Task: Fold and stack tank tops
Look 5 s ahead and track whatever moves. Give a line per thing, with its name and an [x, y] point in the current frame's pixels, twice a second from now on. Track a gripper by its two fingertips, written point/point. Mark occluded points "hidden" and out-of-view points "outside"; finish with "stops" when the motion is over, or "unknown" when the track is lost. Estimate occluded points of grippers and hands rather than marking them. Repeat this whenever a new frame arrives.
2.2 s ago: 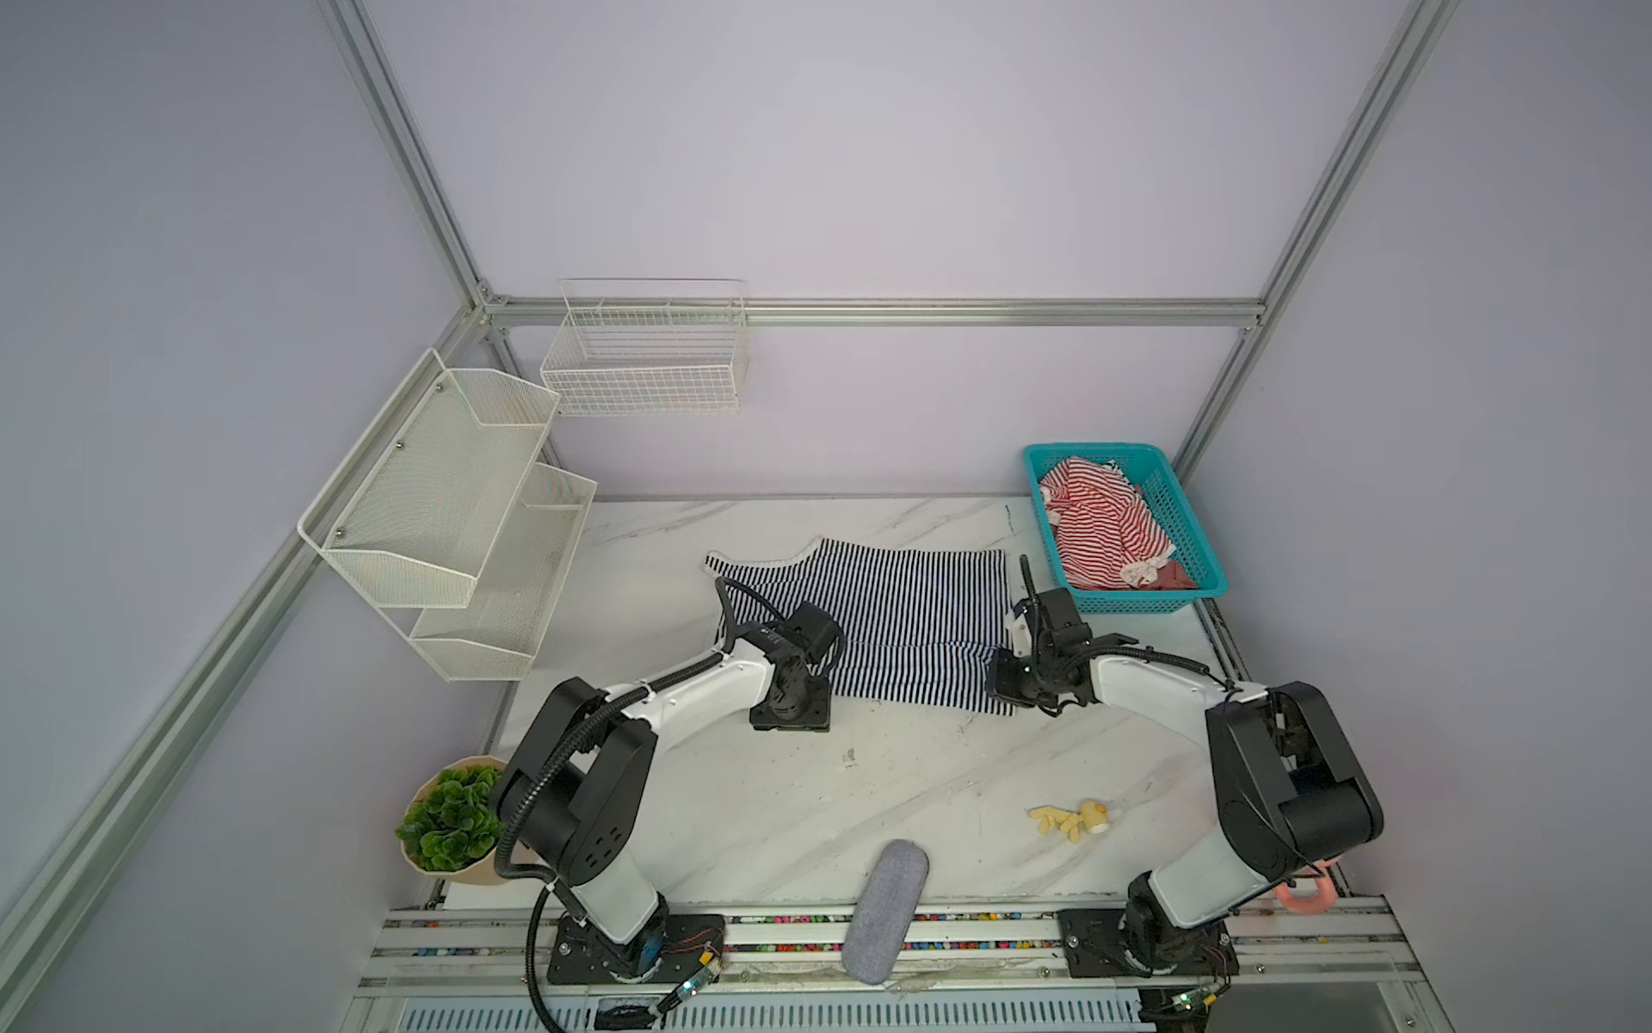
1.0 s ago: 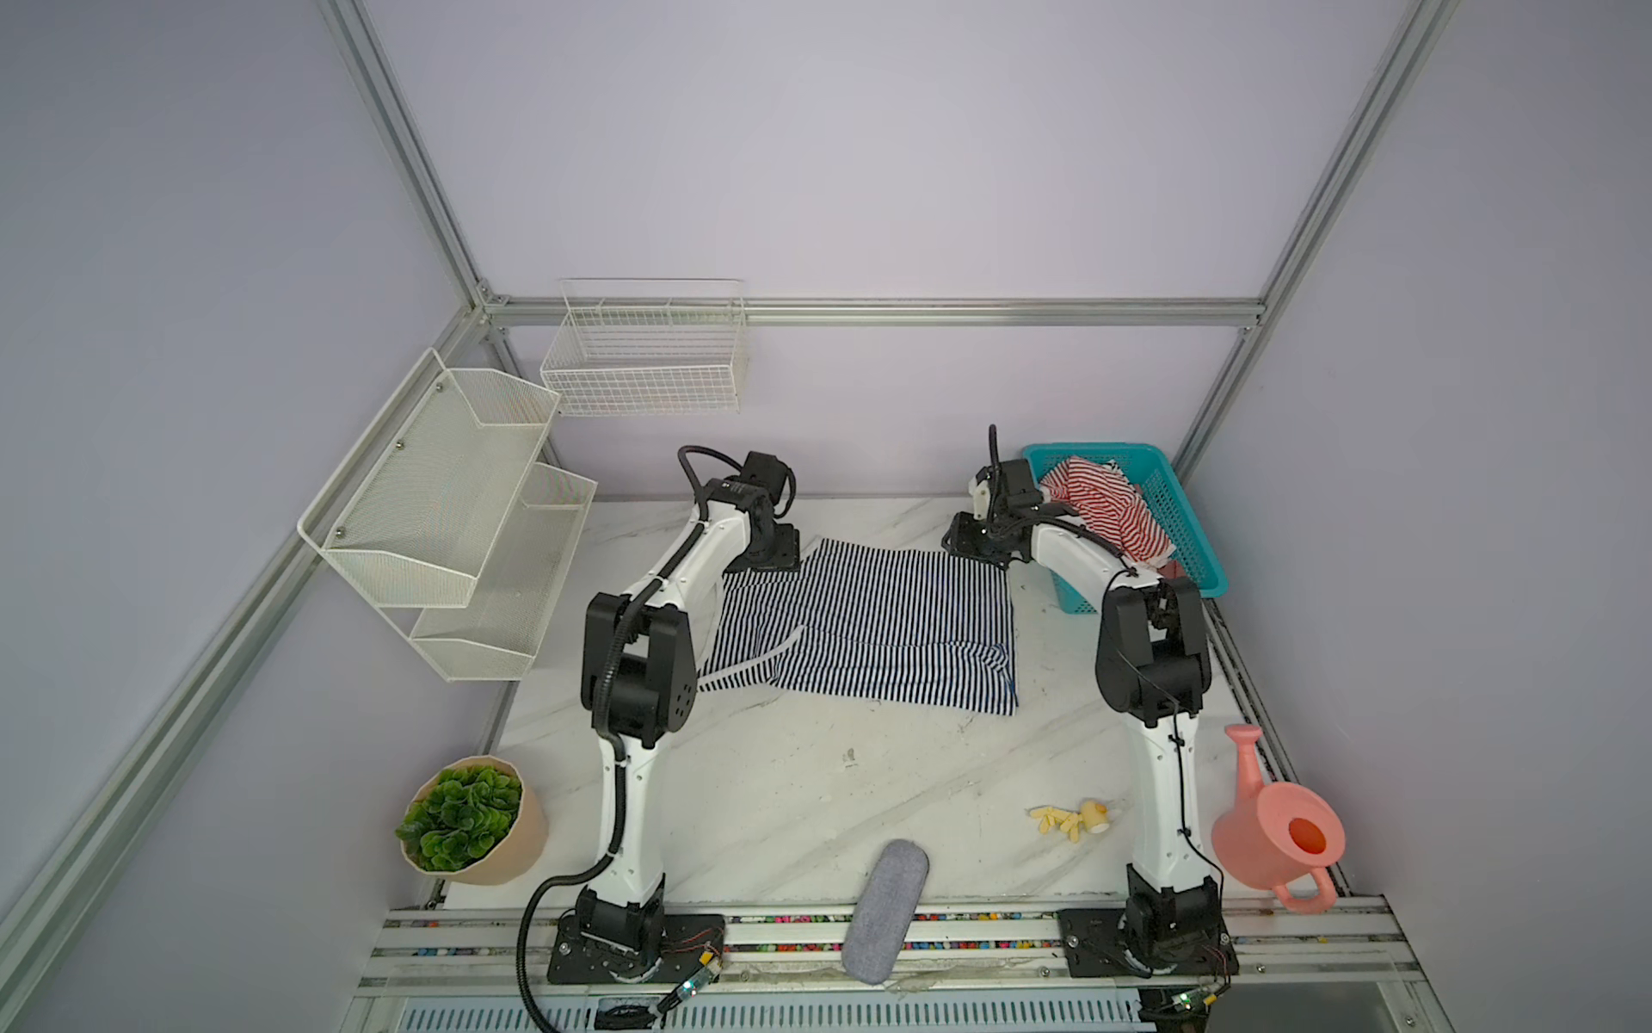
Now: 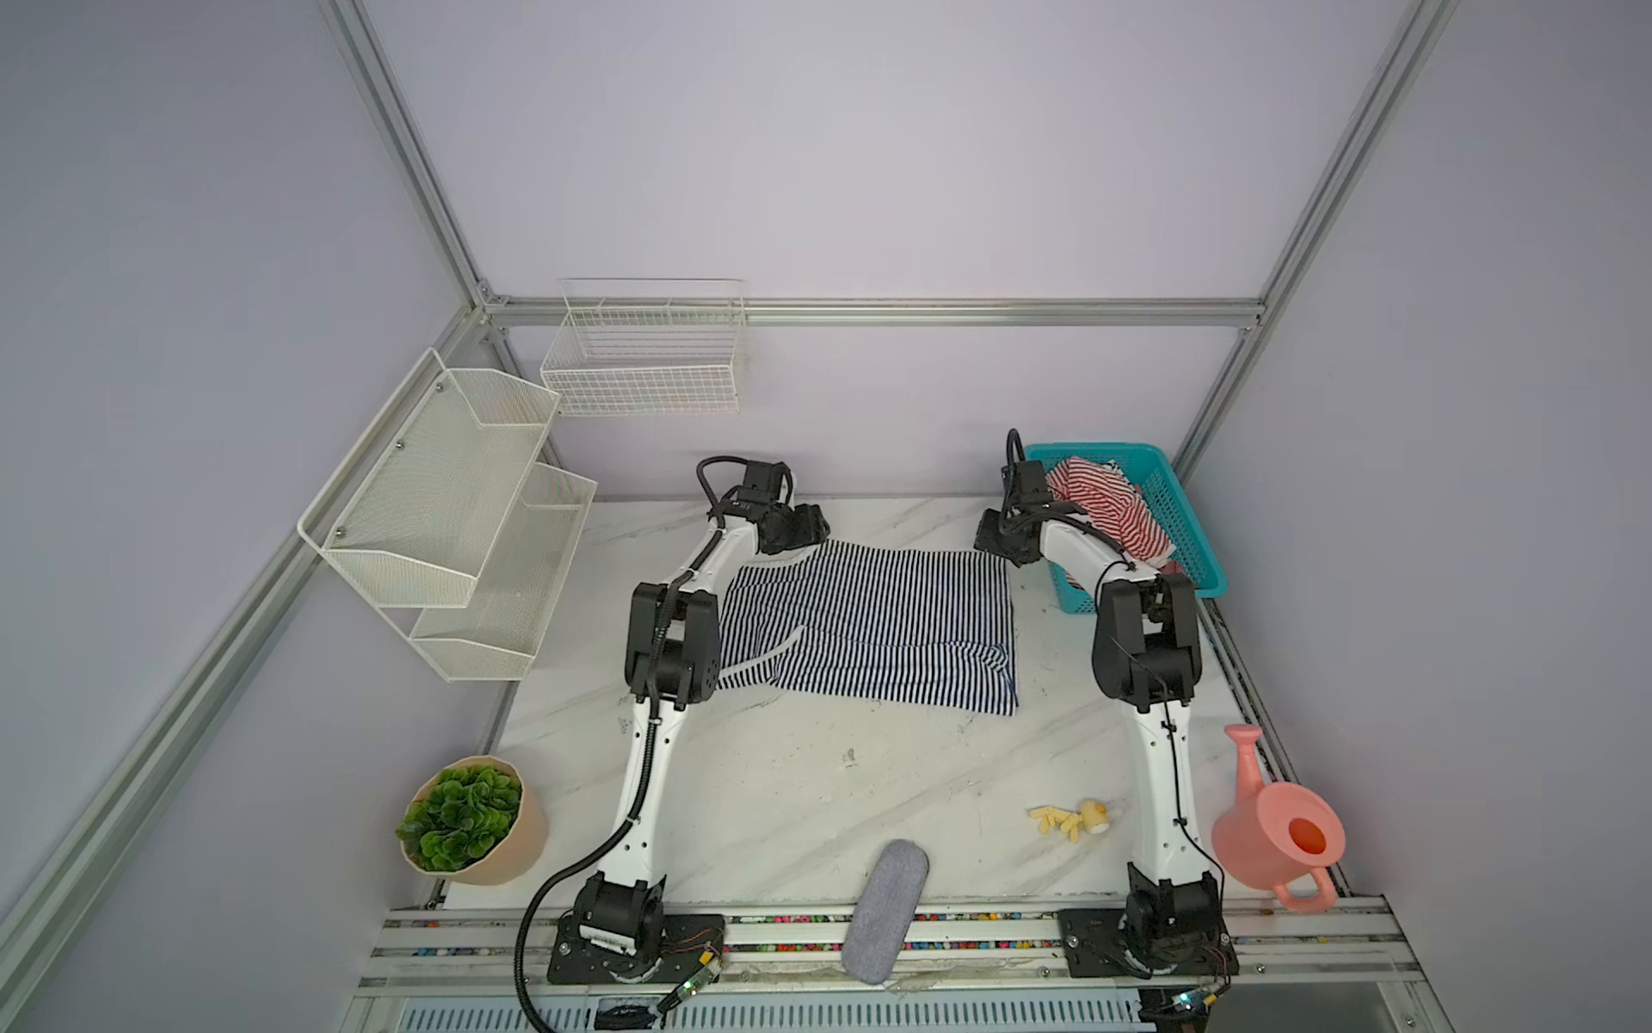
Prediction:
left gripper: [823, 542]/[829, 529] [826, 545]/[829, 537] [822, 544]/[825, 537] [818, 542]/[821, 537] [816, 540]/[818, 535] [813, 542]/[813, 537] [810, 578]/[810, 573] [808, 604]/[808, 598] stops
right gripper: [978, 550]/[981, 535] [981, 553]/[983, 539] [984, 554]/[985, 545] [986, 555]/[986, 550] [988, 553]/[988, 548] [993, 554]/[993, 549] [1003, 592]/[1003, 586] [1008, 618]/[1008, 612] stops

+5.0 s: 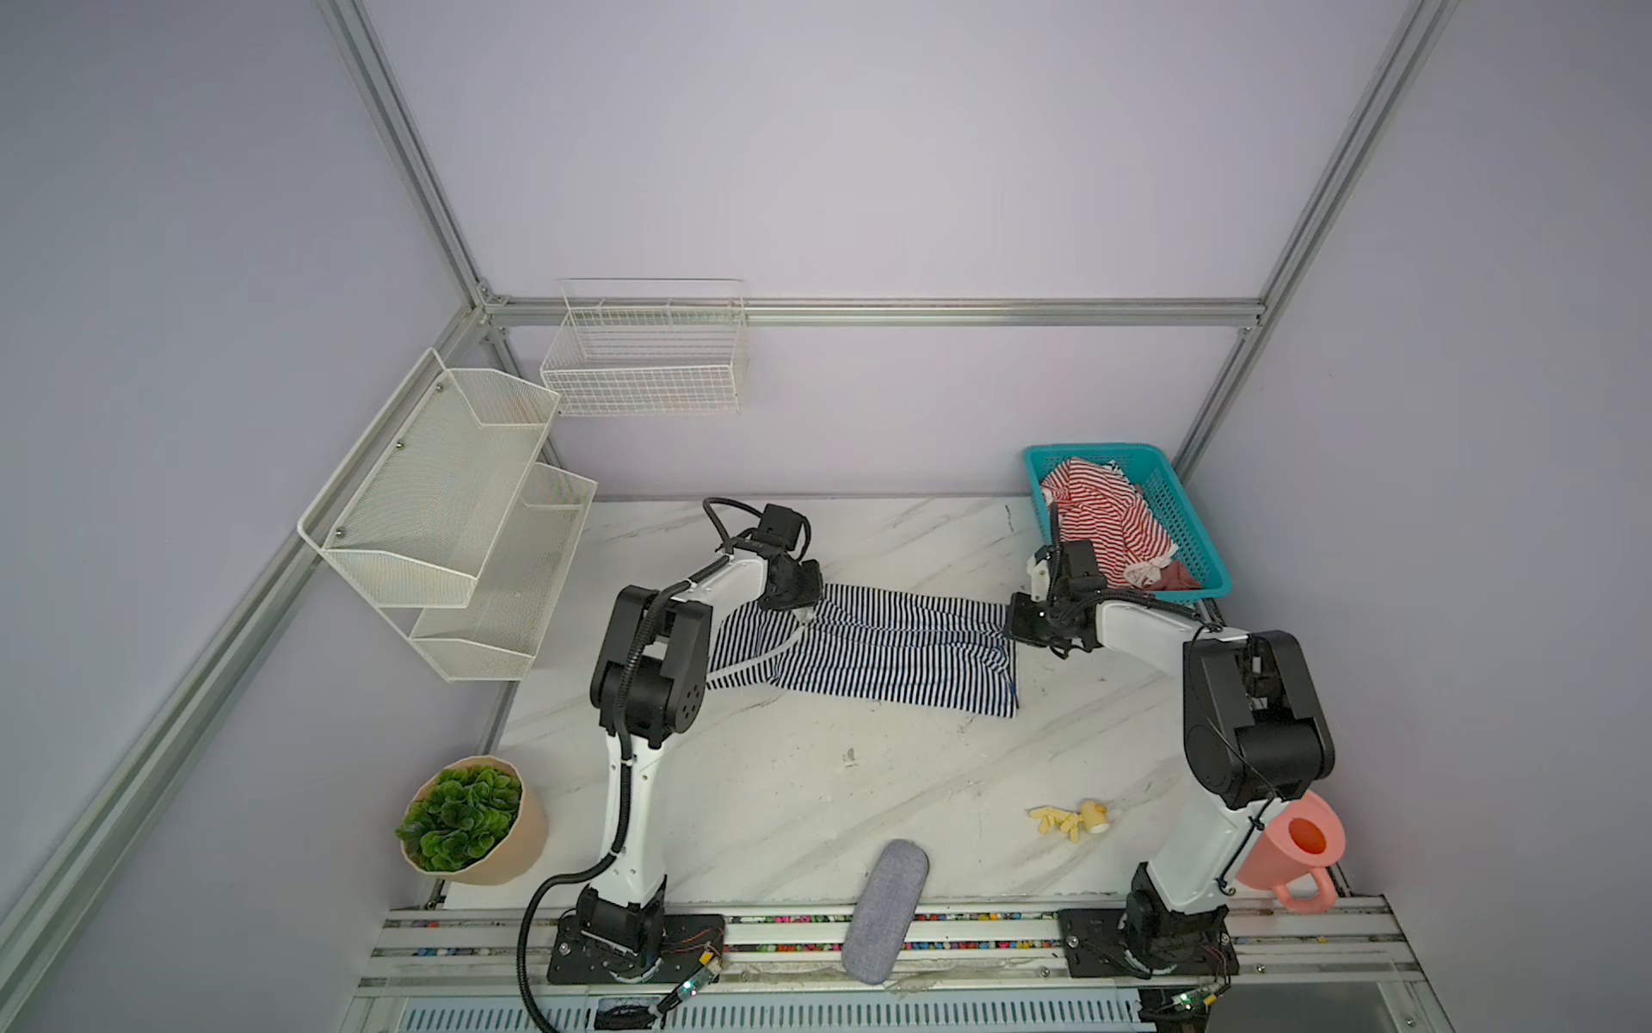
navy and white striped tank top: [862, 646] [862, 646] [862, 647] [862, 648] [862, 648] [862, 648] [862, 648] [862, 648] [867, 651] [896, 646] [884, 644]
left gripper: [810, 607]/[816, 602] [810, 608]/[815, 603] [809, 609]/[814, 603] [808, 609]/[813, 604] [805, 612]/[811, 605] [803, 615]/[810, 606] [800, 617]/[808, 607] [818, 599]/[831, 589] [823, 640]/[836, 635] [834, 609]/[844, 604] [847, 595]/[857, 590]
right gripper: [1007, 628]/[1007, 622] [1007, 633]/[1007, 628] [1007, 638]/[1007, 633] [1007, 643]/[1007, 638] [1008, 644]/[1008, 637] [1008, 645]/[1008, 636] [1009, 646]/[1009, 635] [1007, 612]/[1007, 597] [968, 628]/[968, 617] [978, 648]/[976, 638] [946, 693]/[945, 683]

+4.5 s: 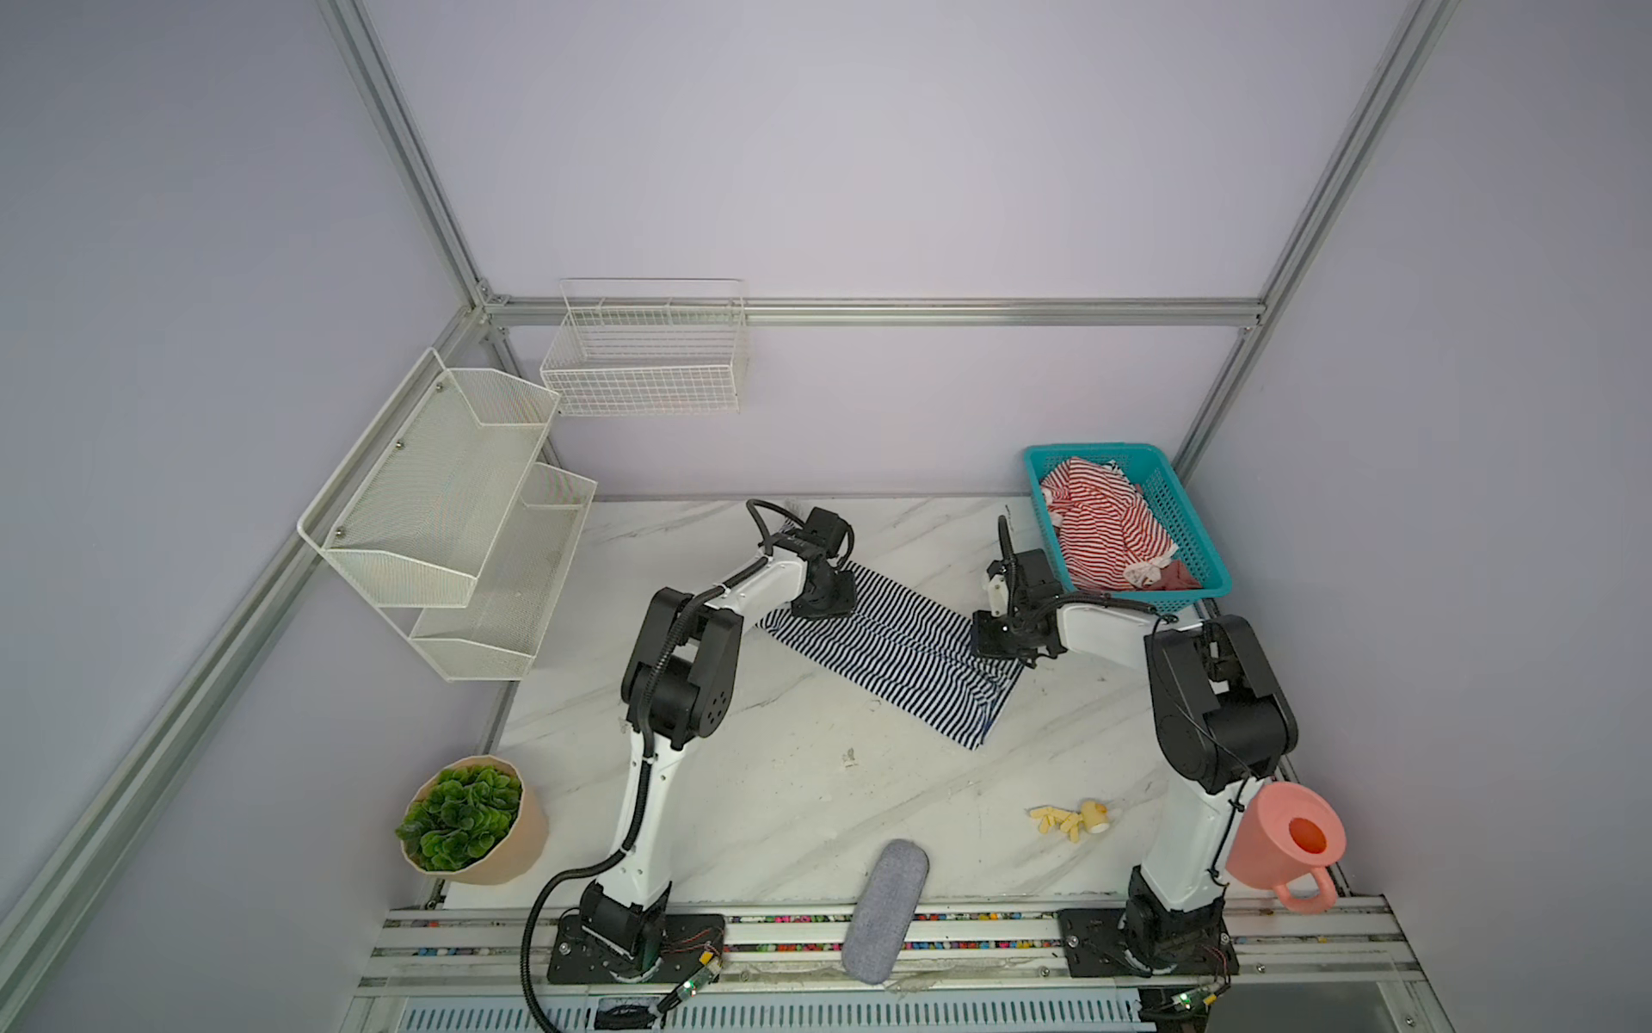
navy and white striped tank top: [896, 646] [884, 644] [871, 643] [862, 643] [862, 643] [862, 643] [862, 643] [863, 647] [864, 649] [862, 637] [860, 625]
left gripper: [834, 609]/[844, 604] [847, 595]/[857, 590] [852, 585]/[864, 580] [837, 602]/[851, 596] [817, 657]/[832, 650] [813, 724]/[828, 718] [810, 764]/[823, 760] [814, 774]/[821, 771] [816, 773]/[824, 770] [810, 735]/[818, 732] [805, 697]/[813, 694]
right gripper: [978, 648]/[976, 638] [946, 693]/[945, 683] [915, 723]/[915, 712] [901, 726]/[901, 713] [910, 732]/[910, 717] [920, 749]/[920, 734] [927, 758]/[927, 747] [929, 759]/[929, 754] [928, 749]/[928, 744] [919, 717]/[919, 712] [910, 684]/[910, 679]

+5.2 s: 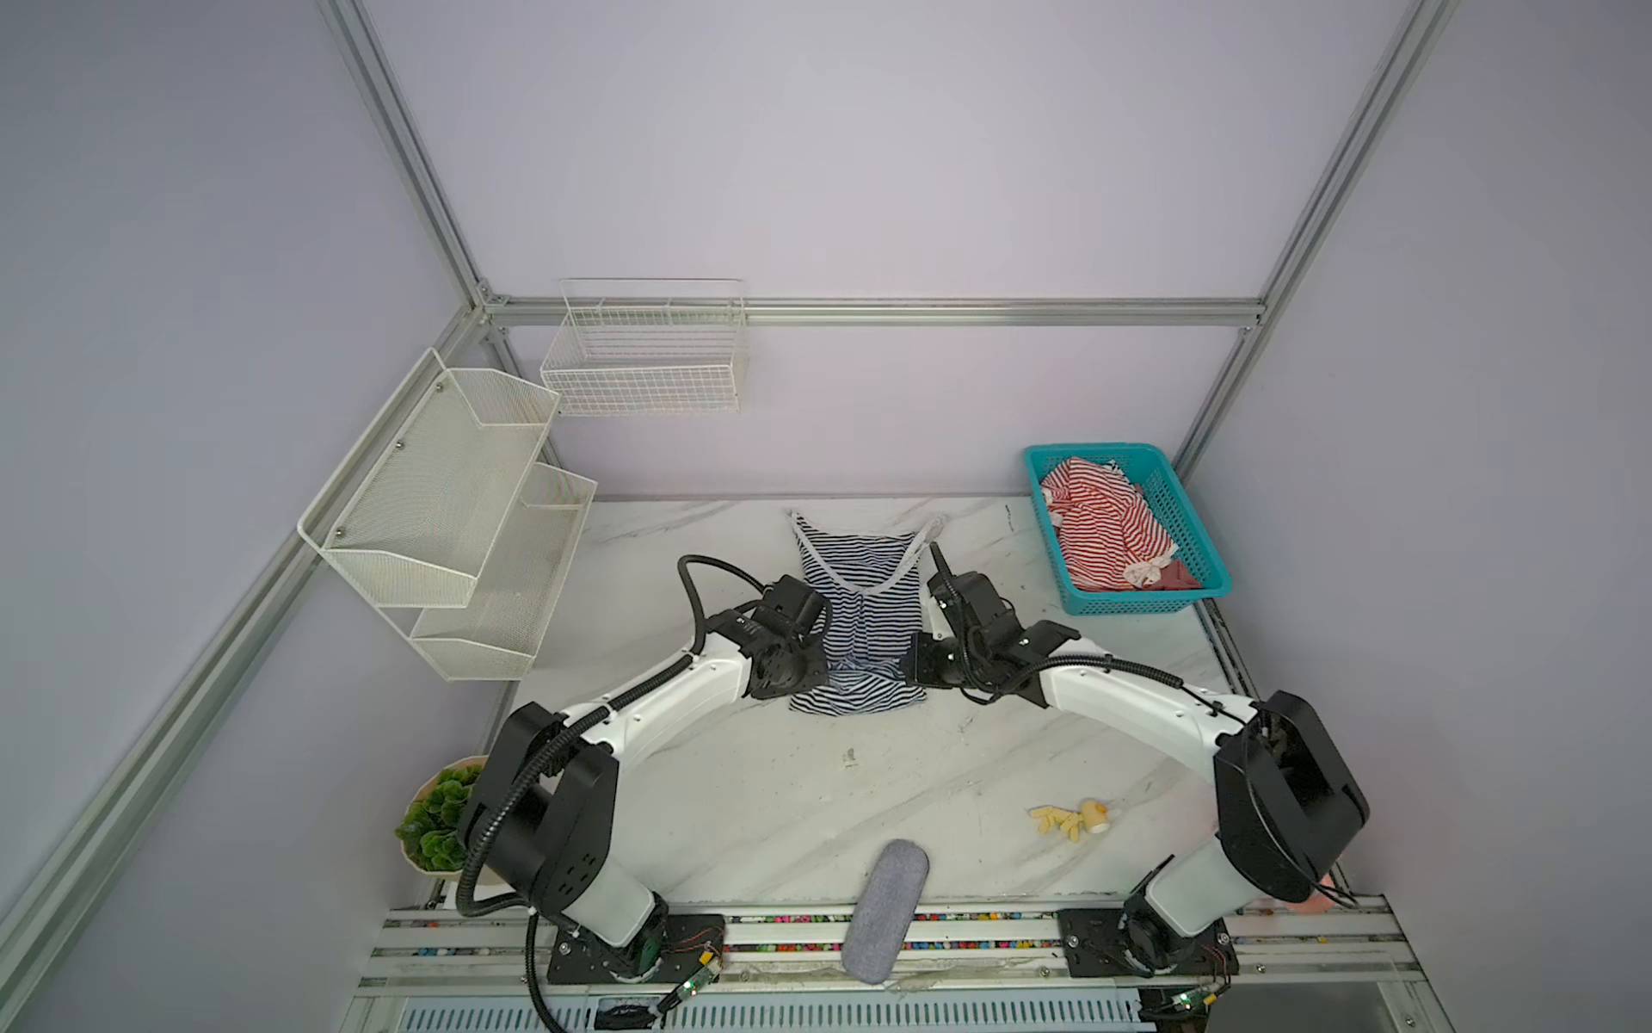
navy and white striped tank top: [860, 620] [862, 612] [863, 608] [865, 604] [864, 602] [862, 602] [862, 602] [860, 600] [860, 601] [866, 638] [881, 671]
left gripper: [803, 682]/[810, 679] [810, 632]/[818, 629] [811, 618]/[819, 615] [812, 609]/[821, 603] [806, 594]/[819, 584] [795, 594]/[811, 582] [809, 657]/[825, 648] [815, 674]/[825, 670] [818, 676]/[825, 673] [827, 721]/[835, 719] [836, 761]/[844, 758]
right gripper: [906, 671]/[906, 666] [914, 627]/[914, 622] [911, 616]/[911, 611] [912, 606]/[912, 599] [916, 582]/[919, 567] [930, 597]/[935, 581] [933, 637]/[939, 622] [925, 654]/[928, 642] [926, 662]/[926, 656] [935, 688]/[935, 683] [950, 715]/[950, 710]

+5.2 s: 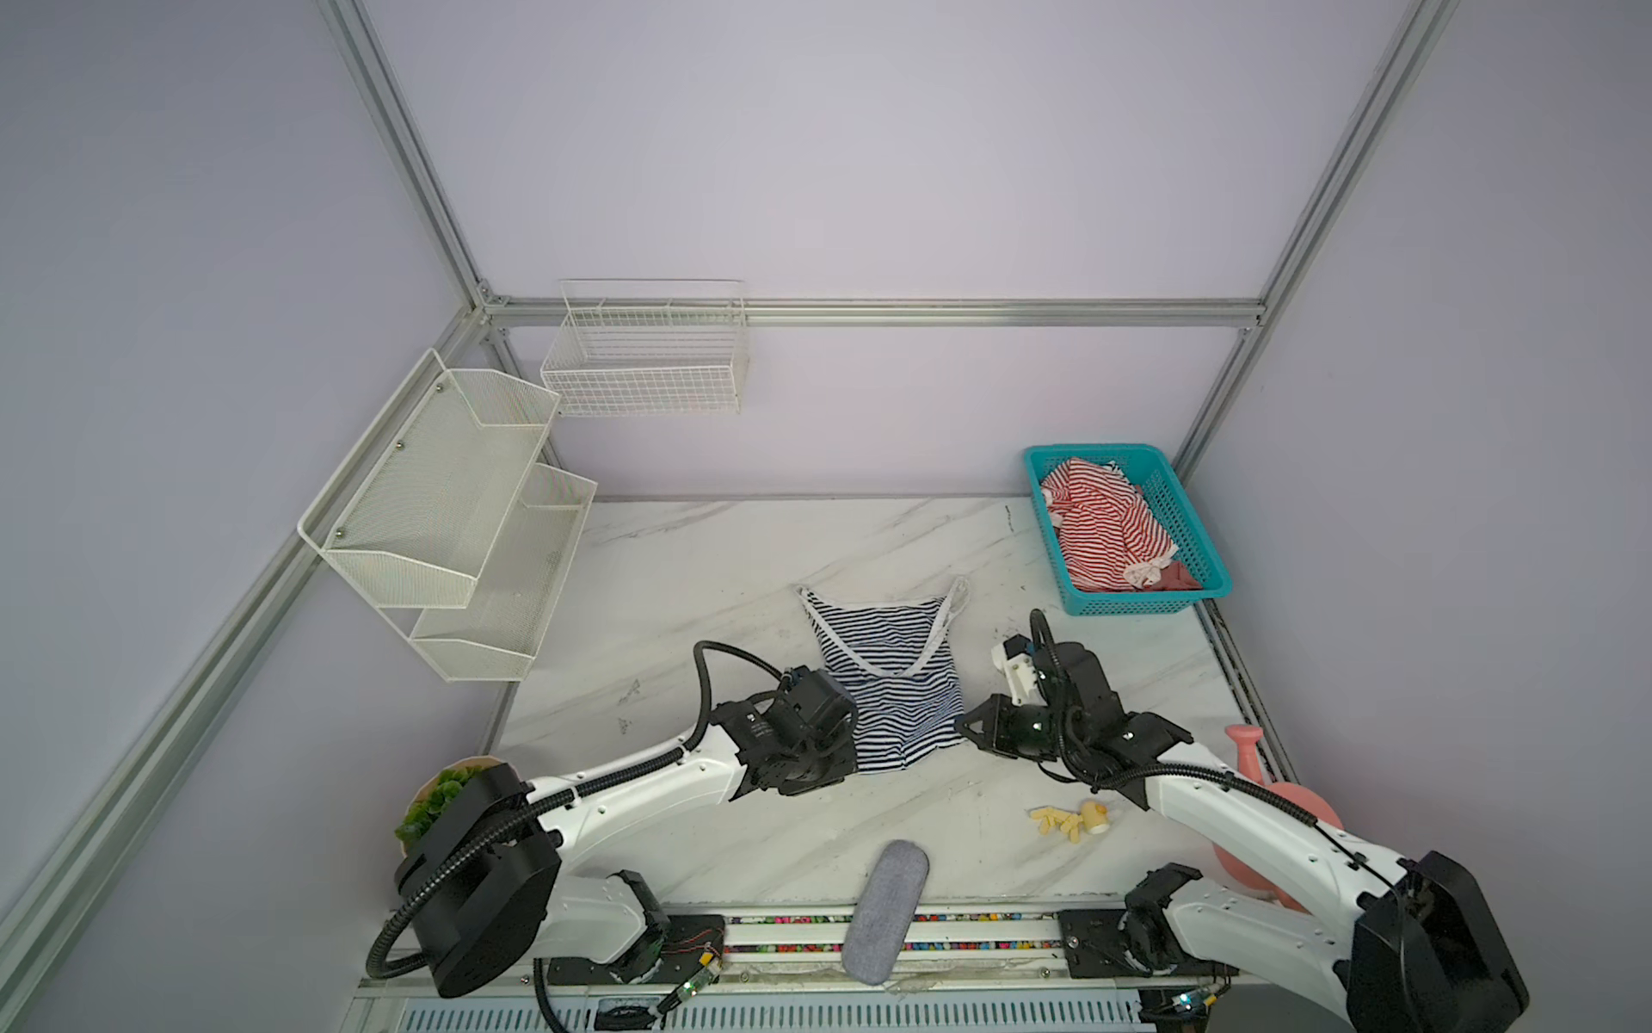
navy and white striped tank top: [888, 682] [885, 663] [883, 644] [880, 625] [882, 609] [896, 641] [897, 643] [903, 621] [910, 605] [916, 593] [921, 581]
left gripper: [839, 772]/[847, 770] [835, 738]/[842, 734] [830, 703]/[838, 699] [826, 669]/[834, 664] [829, 650]/[837, 645] [847, 682]/[855, 677] [835, 680]/[843, 675] [847, 630]/[855, 625] [860, 595]/[867, 589] [872, 570]/[879, 565] [885, 545]/[891, 540]
right gripper: [958, 726]/[958, 721] [946, 696]/[946, 691] [935, 667]/[935, 662] [924, 638]/[924, 633] [932, 624]/[932, 619] [946, 654]/[946, 649] [941, 653]/[941, 648] [951, 631]/[951, 626] [959, 612]/[959, 607] [966, 595]/[966, 590] [973, 578]/[973, 573]

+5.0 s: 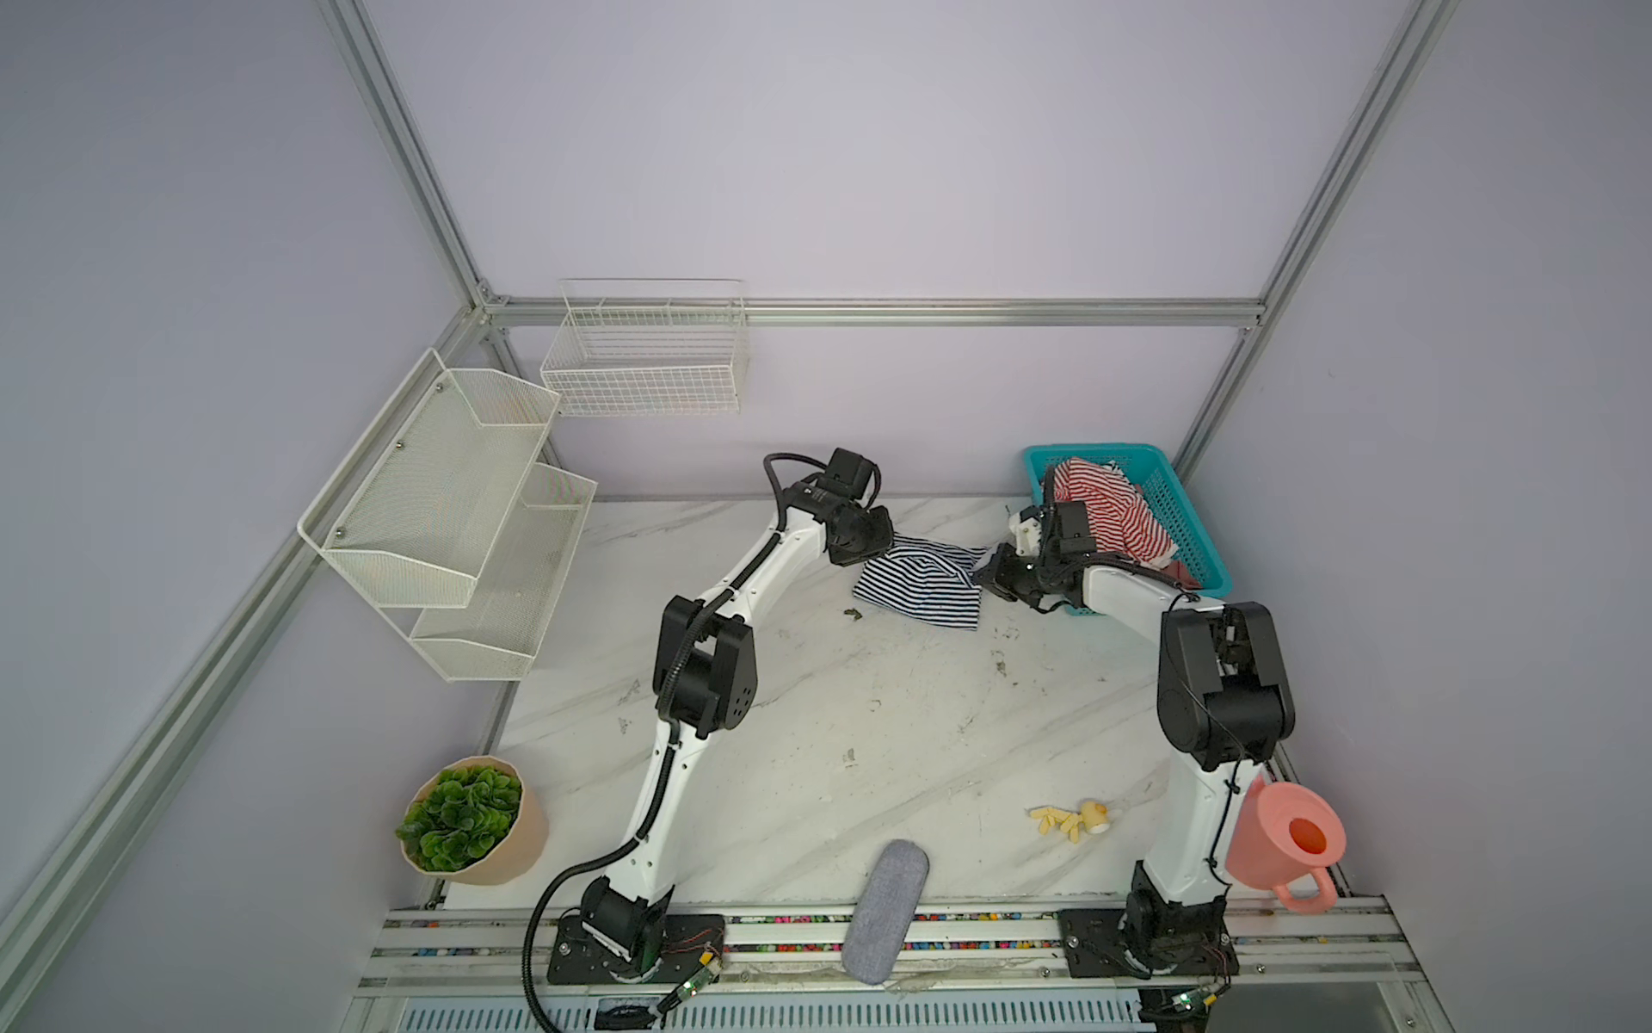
navy and white striped tank top: [921, 581] [927, 575] [927, 573] [926, 572] [925, 569] [918, 578] [906, 602] [893, 633] [894, 632] [883, 625] [808, 599]
left gripper: [885, 545]/[891, 540] [886, 538]/[892, 530] [877, 520]/[885, 508] [874, 514]/[883, 501] [889, 555]/[898, 545] [880, 587]/[888, 579] [857, 610]/[866, 602] [843, 631]/[856, 621] [842, 651]/[854, 644] [840, 628]/[848, 623] [768, 606]/[776, 603]
right gripper: [973, 578]/[973, 573] [979, 573]/[980, 565] [985, 559]/[988, 546] [980, 549]/[983, 537] [958, 559]/[961, 548] [945, 573]/[946, 564] [934, 594]/[935, 584] [921, 616]/[924, 603] [923, 614]/[926, 601] [930, 621]/[933, 608] [932, 629]/[936, 616]

